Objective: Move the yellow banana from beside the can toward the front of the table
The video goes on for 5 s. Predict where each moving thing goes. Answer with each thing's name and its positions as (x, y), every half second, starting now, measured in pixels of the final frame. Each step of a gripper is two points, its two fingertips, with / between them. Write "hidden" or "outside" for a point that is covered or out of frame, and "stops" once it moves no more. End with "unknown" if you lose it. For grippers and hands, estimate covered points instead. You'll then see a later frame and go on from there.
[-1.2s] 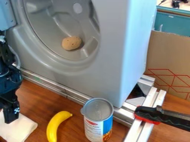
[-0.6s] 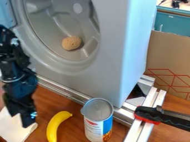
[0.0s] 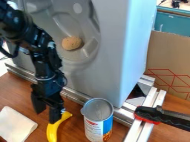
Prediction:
yellow banana: (56, 126) (56, 126) (55, 127) (53, 130) (45, 133) (48, 136) (50, 140) (52, 141) (54, 141) stops
black robot gripper: (38, 114)/(53, 123) (47, 119)/(62, 128) (46, 125)/(60, 133) (44, 130)/(58, 136) (35, 140)/(52, 141) (38, 141)/(55, 141) (40, 141)/(58, 141) (40, 141)/(60, 141) (36, 141)/(62, 141) (28, 131)/(53, 135) (20, 121)/(45, 129)

